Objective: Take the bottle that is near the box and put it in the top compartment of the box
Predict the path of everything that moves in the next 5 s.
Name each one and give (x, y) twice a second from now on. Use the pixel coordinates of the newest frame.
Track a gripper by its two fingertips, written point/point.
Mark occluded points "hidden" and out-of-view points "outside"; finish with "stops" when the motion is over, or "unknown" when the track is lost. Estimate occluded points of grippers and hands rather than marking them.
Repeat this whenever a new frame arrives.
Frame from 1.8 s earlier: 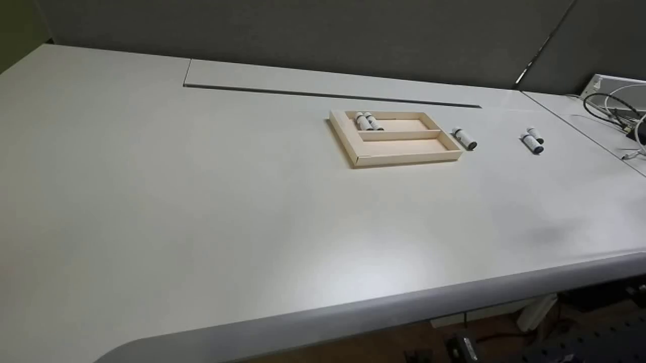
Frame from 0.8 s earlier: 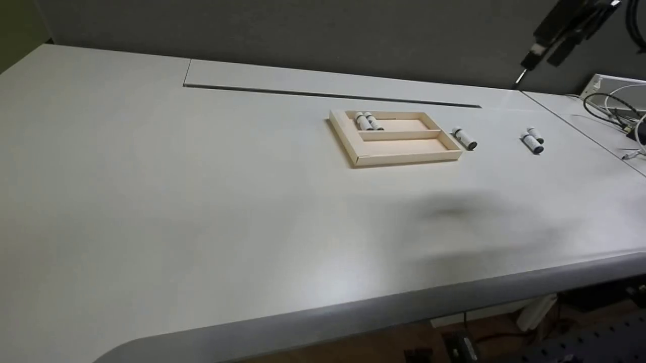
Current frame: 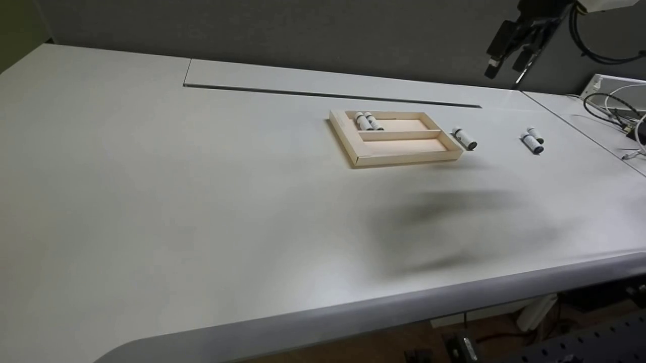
small white bottle with dark ends: (464, 139) (464, 139) (464, 139) (464, 139) (464, 139) (463, 139) (466, 130) (465, 93) (434, 92) (412, 104) (397, 114)
gripper: (515, 68)/(490, 75) (506, 72)/(480, 74) (481, 101)/(457, 103) (470, 118)/(447, 120) (471, 129)/(446, 130) (462, 135)/(448, 135) (462, 128)/(455, 127) (464, 89)/(457, 88) (430, 86)/(422, 86) (404, 99)/(397, 99) (392, 109)/(385, 109)

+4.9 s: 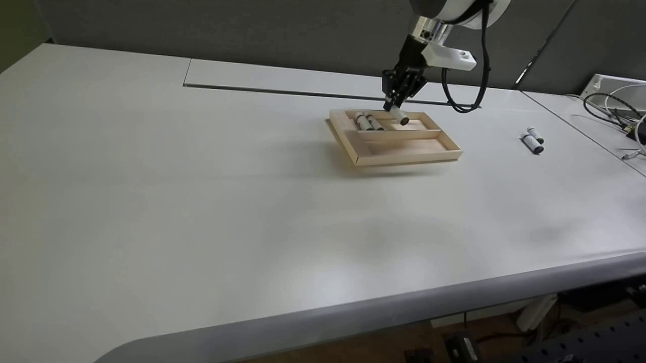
gripper: (394, 109)/(387, 109) (389, 109)/(382, 109) (384, 107)/(377, 107) (384, 105)/(377, 105) (392, 105)/(384, 105) (394, 109)/(387, 109) (394, 111)/(387, 111) (402, 109)/(384, 109) (406, 110)/(398, 110) (405, 117)/(404, 117) (400, 122)/(399, 122)

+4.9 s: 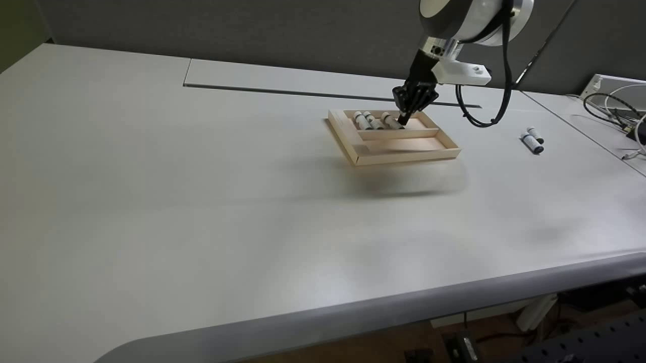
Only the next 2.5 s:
small white bottle with dark ends: (392, 123) (388, 123) (386, 123) (380, 122) (374, 122) (373, 122)
gripper: (402, 123)/(401, 123) (394, 119)/(393, 119) (393, 120)/(393, 120) (386, 121)/(386, 121) (377, 117)/(377, 117) (379, 106)/(379, 106)

